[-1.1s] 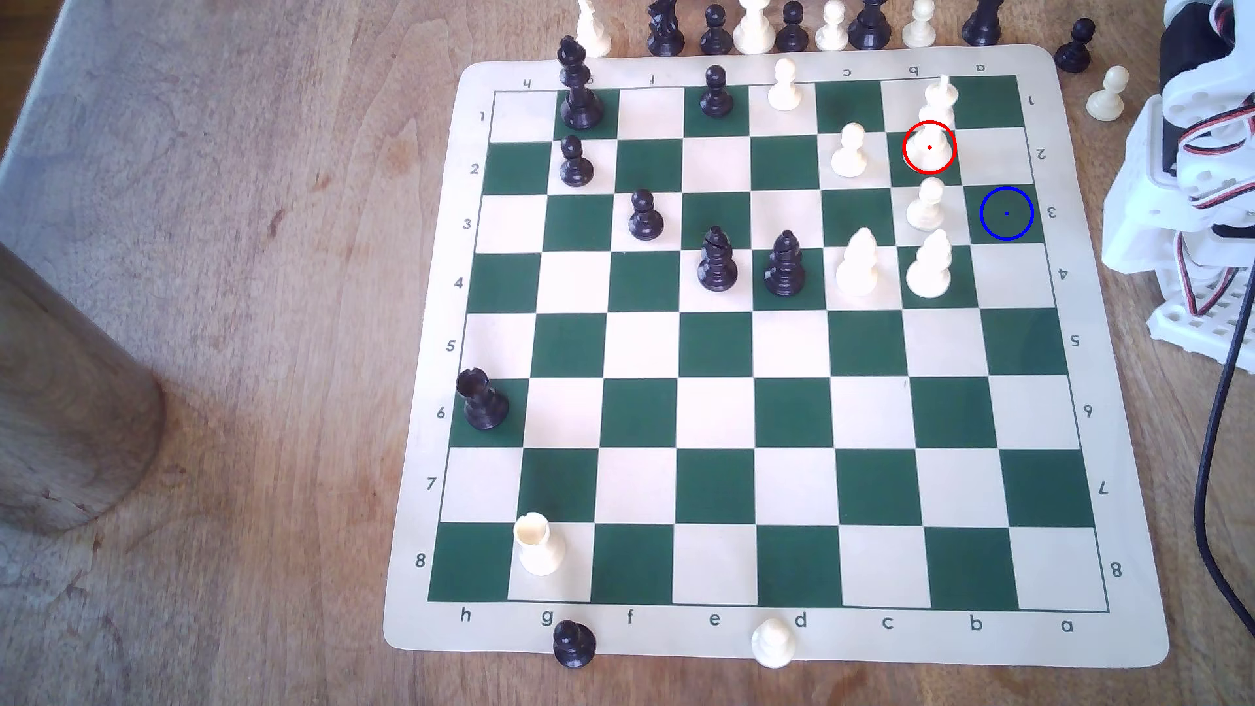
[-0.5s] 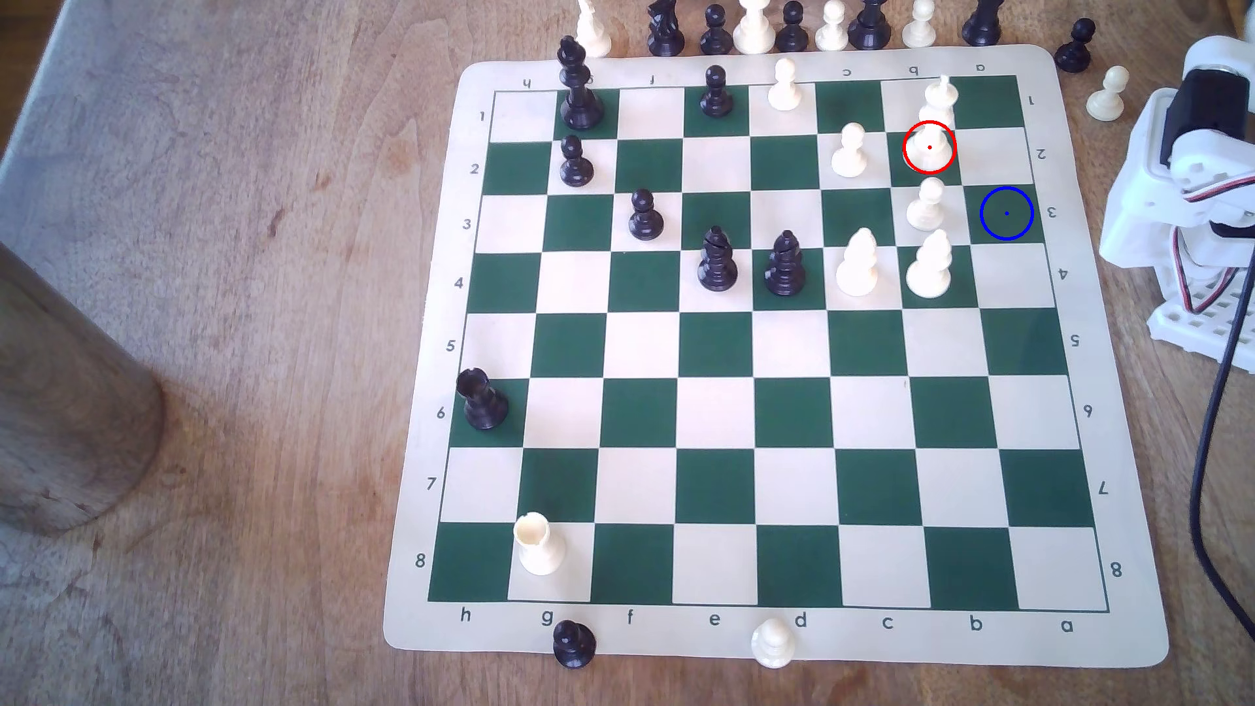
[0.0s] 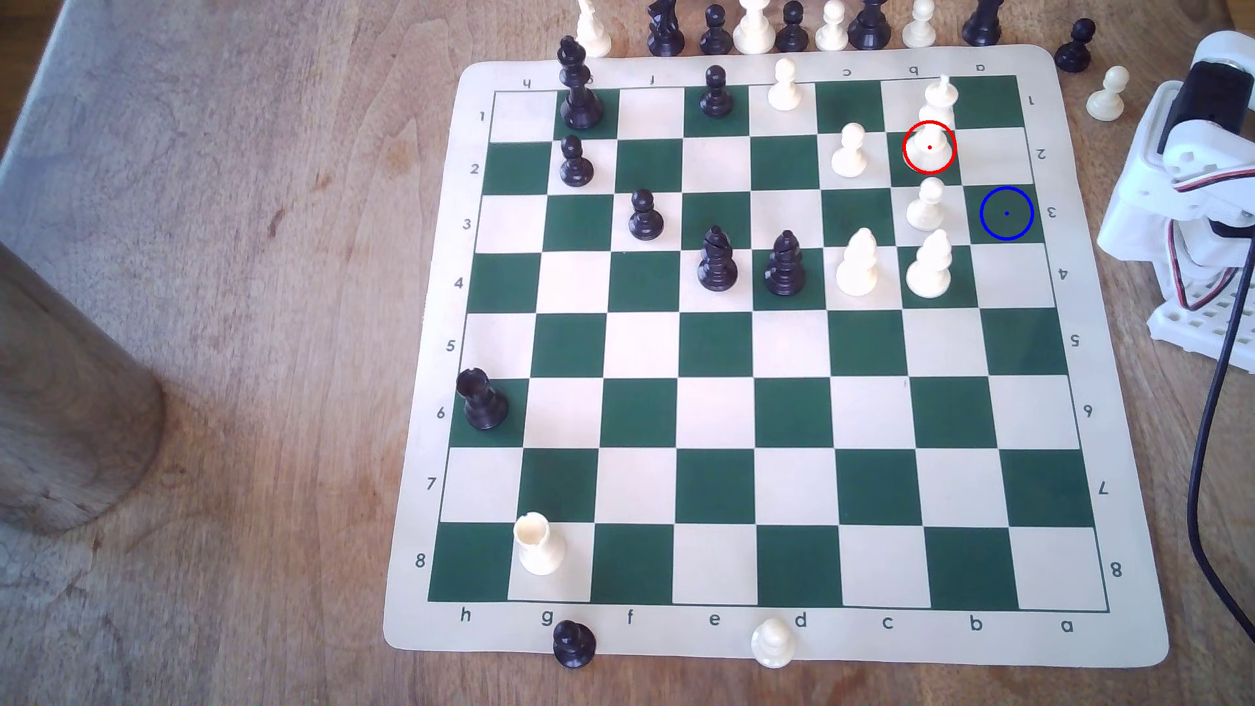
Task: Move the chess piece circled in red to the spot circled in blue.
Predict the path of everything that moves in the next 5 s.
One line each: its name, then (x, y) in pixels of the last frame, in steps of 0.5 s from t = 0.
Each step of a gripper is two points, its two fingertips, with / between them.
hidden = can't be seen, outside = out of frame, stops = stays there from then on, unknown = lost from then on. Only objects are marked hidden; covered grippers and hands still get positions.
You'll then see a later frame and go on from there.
gripper: outside outside (989, 17)/(955, 45) (963, 46)/(929, 73) (947, 68)/(913, 94) (936, 90)/(904, 117) (923, 100)/(893, 126) (935, 111)/(909, 135) (935, 111)/(916, 129) (936, 94)/(916, 113) (934, 96)/(923, 106)

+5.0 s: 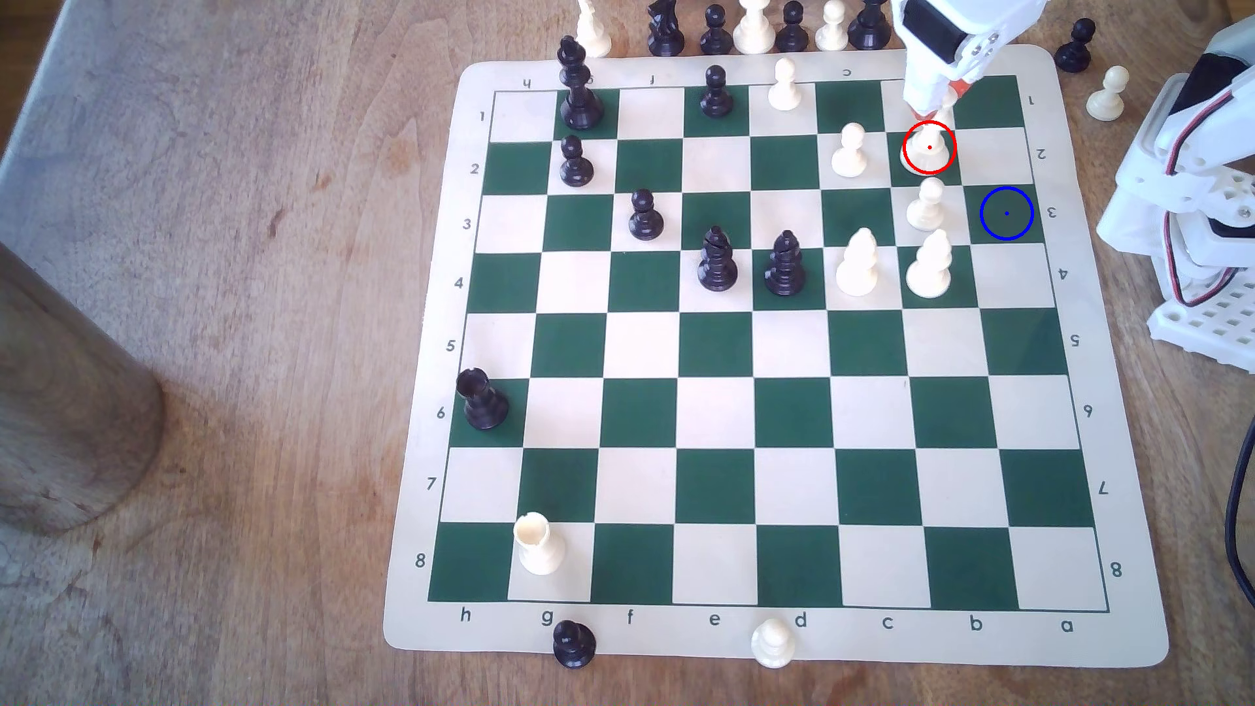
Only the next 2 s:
white chess king: (933, 124) (939, 120) (988, 148) (1009, 183) (1008, 184)
gripper: (934, 96)/(923, 106) (946, 85)/(936, 96) (1005, 110)/(995, 122) (1009, 145)/(1000, 157) (1011, 148)/(1002, 160)

